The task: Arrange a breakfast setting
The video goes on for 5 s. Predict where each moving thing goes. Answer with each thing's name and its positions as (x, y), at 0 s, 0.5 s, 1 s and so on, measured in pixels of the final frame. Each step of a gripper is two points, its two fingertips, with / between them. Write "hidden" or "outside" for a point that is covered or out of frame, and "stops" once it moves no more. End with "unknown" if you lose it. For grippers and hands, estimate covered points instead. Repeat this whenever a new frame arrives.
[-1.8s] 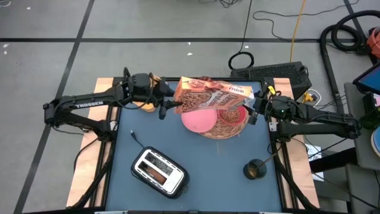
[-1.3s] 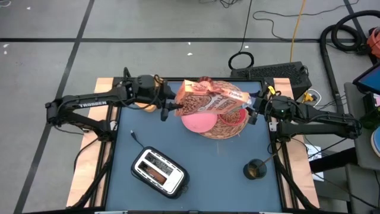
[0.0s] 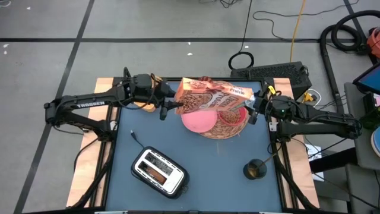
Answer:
black vacuum hose: (343, 40) (343, 40) (343, 40) (343, 40) (344, 40) (344, 40) (353, 33) (359, 27) (362, 25) hidden hidden

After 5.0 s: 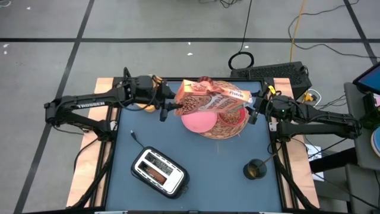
orange cereal box: (212, 97) (211, 97) (211, 97) (211, 99) (212, 97) (211, 97) (210, 96) (207, 93) (207, 88) (206, 83) (201, 72)
robot's left gripper: (182, 98)/(183, 105) (182, 97)/(182, 104) (182, 98)/(182, 105) (182, 99)/(182, 106) (182, 98)/(183, 105) (181, 98)/(181, 105) (180, 97)/(180, 104) (176, 93)/(176, 101) (174, 89)/(174, 97) (174, 86)/(174, 94) (171, 79)/(172, 87)
robot's right gripper: (239, 102)/(243, 94) (239, 102)/(243, 94) (239, 102)/(243, 94) (239, 102)/(243, 94) (239, 102)/(243, 94) (239, 102)/(243, 94) (239, 102)/(243, 94) (239, 102)/(243, 94) (239, 103)/(243, 94) (236, 105)/(244, 91) (227, 109)/(230, 94)

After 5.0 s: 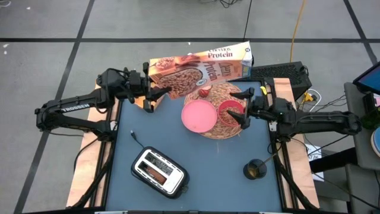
orange cereal box: (201, 72) (205, 74) (218, 83) (223, 85) (224, 86) (224, 86) (224, 87) (222, 91) (218, 102) (210, 119) (199, 138)
robot's left gripper: (171, 79)/(172, 87) (177, 81)/(178, 90) (189, 88)/(189, 97) (197, 94)/(197, 103) (202, 99)/(201, 107) (202, 99)/(202, 108) (200, 99)/(199, 111) (185, 106)/(184, 117) (166, 106)/(167, 116) (163, 103)/(165, 112) (163, 103)/(165, 112)
robot's right gripper: (227, 109)/(230, 94) (224, 107)/(226, 90) (217, 108)/(216, 91) (213, 109)/(212, 90) (214, 109)/(212, 93) (212, 107)/(211, 97) (212, 106)/(212, 97) (215, 109)/(214, 100) (214, 117)/(213, 108) (209, 135)/(208, 126) (203, 150)/(203, 141)

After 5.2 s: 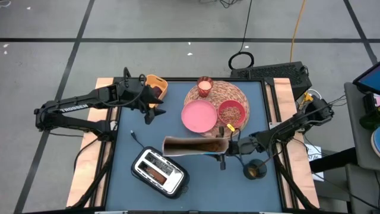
robot's left gripper: (163, 103)/(166, 111) (163, 103)/(166, 111) (163, 103)/(166, 111) (163, 103)/(166, 111) (163, 102)/(165, 111) (163, 102)/(165, 111) (163, 103)/(165, 111) (158, 107)/(159, 115) (153, 130)/(146, 141) (154, 160)/(148, 172) (152, 160)/(147, 172)
robot's right gripper: (202, 153)/(202, 144) (202, 155)/(201, 147) (204, 155)/(204, 147) (204, 155)/(204, 147) (204, 158)/(204, 145) (204, 160)/(204, 143) (209, 157)/(209, 140) (218, 152)/(218, 135) stops

